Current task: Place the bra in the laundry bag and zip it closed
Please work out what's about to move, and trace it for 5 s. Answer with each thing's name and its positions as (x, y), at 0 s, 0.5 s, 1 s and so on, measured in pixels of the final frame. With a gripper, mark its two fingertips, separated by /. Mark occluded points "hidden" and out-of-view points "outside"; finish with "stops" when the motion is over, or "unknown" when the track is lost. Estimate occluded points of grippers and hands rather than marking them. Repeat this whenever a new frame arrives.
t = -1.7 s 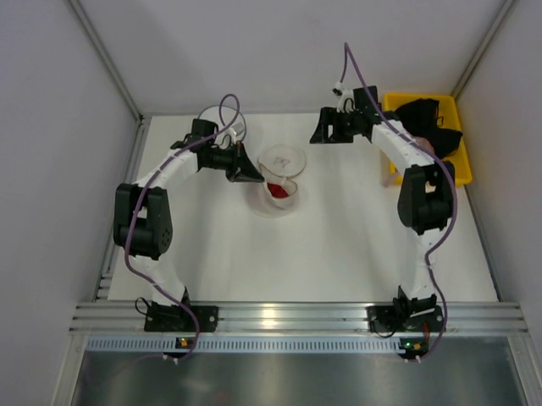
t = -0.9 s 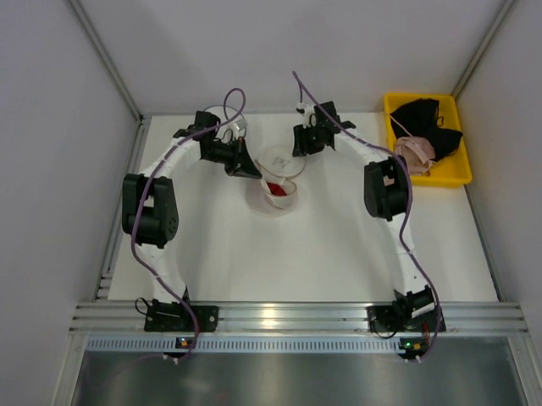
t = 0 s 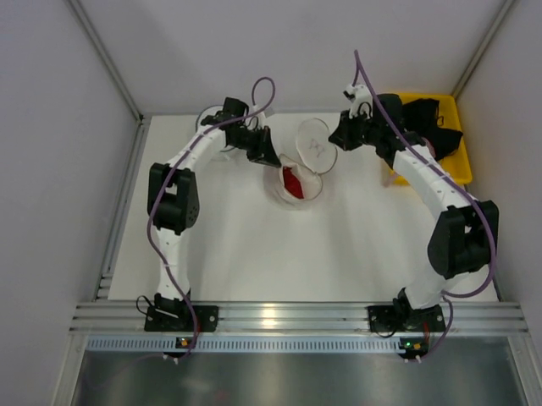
round white mesh laundry bag with beige zipper: (301, 167) (285, 181) (280, 185) (281, 181) (283, 184) (284, 189) (284, 192) (283, 194) (282, 194) (277, 198) (276, 200)
red bra: (292, 184) (281, 193) (279, 195) (278, 195) (278, 199) (279, 203) (279, 204) (279, 205) (277, 205) (274, 209) (274, 211)
robot's left gripper: (280, 165)/(280, 165) (254, 158)/(264, 150) (271, 165)/(282, 152) (284, 172)/(286, 169) (277, 184)/(277, 184) (275, 191)/(275, 191) (275, 195)/(275, 195) (250, 171)/(258, 171) (303, 190)/(303, 206) (310, 209)/(307, 224) (305, 207)/(302, 221)
robot's right gripper: (329, 139)/(329, 139) (298, 168)/(298, 168) (287, 169)/(287, 169) (281, 176)/(282, 176) (315, 141)/(330, 132) (309, 171)/(317, 177) (298, 187)/(300, 189) (298, 188)/(298, 188) (296, 189)/(296, 189) (289, 197)/(289, 197) (290, 198)/(290, 198)

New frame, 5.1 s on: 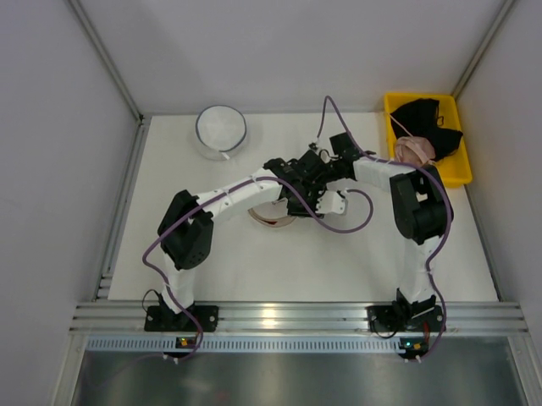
robot's left gripper: (304, 208)/(303, 217) (295, 224)/(294, 225) (298, 227)/(298, 229) (311, 215)/(311, 216) (300, 225)/(300, 226) (309, 220)/(309, 221) (316, 213)/(316, 214) (301, 235)/(301, 236) (306, 228)/(306, 229) (316, 216)/(316, 217) (301, 232)/(301, 233)
robot's right gripper: (290, 197)/(290, 197) (291, 190)/(291, 190) (287, 181)/(296, 187) (301, 195)/(309, 202) (294, 194)/(294, 195) (294, 184)/(303, 188) (307, 201)/(311, 205) (300, 191)/(300, 191) (301, 195)/(311, 203) (302, 204)/(305, 207) (300, 194)/(300, 194)

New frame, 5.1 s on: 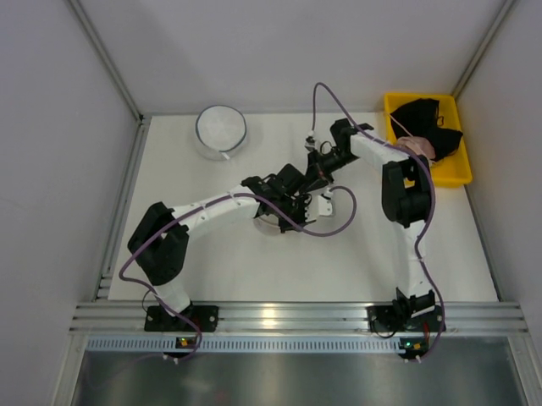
round white mesh laundry bag with beige zipper: (283, 206) (281, 212) (284, 213) (285, 216) (288, 218) (287, 216) (289, 215) (296, 218) (298, 218) (296, 215) (298, 213)
robot's left gripper: (301, 230)/(301, 231) (315, 215)/(315, 216) (318, 209)/(319, 210) (312, 217)/(312, 218) (320, 213)/(320, 214) (308, 224)/(308, 225) (315, 222)/(315, 223) (330, 211)/(330, 212) (331, 212)/(331, 213) (321, 229)/(321, 230) (320, 230)/(320, 231)
robot's right gripper: (300, 192)/(300, 193) (308, 189)/(317, 195) (307, 199)/(307, 199) (301, 183)/(306, 187) (305, 205)/(309, 210) (302, 191)/(302, 191) (302, 179)/(311, 186) (319, 185)/(327, 190) (311, 201)/(311, 201) (309, 192)/(309, 192) (306, 183)/(311, 186)

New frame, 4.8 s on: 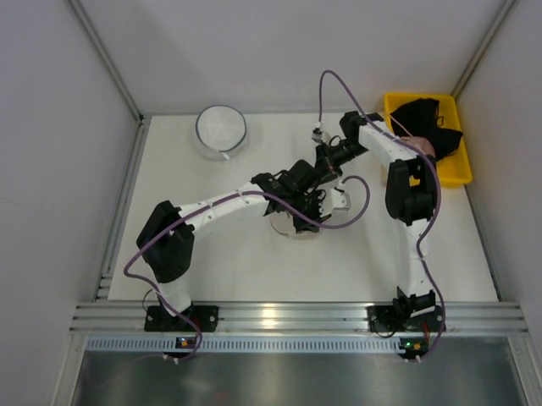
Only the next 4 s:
round white mesh laundry bag with beige zipper: (297, 213) (301, 212) (299, 210) (298, 208) (298, 202) (298, 166) (289, 145) stops
robot's left gripper: (318, 231)/(318, 232) (330, 217)/(330, 218) (331, 213)/(332, 214) (323, 223)/(323, 224) (320, 216)/(322, 230) (276, 146)/(293, 162) (235, 149)/(258, 161) (232, 157)/(255, 165) (253, 181)/(273, 192)
robot's right gripper: (309, 187)/(309, 187) (320, 180)/(329, 186) (310, 202)/(314, 204) (312, 200)/(312, 200) (313, 195)/(313, 196) (315, 170)/(315, 170) (294, 148)/(296, 152) (311, 139)/(323, 149) (333, 193)/(349, 192)

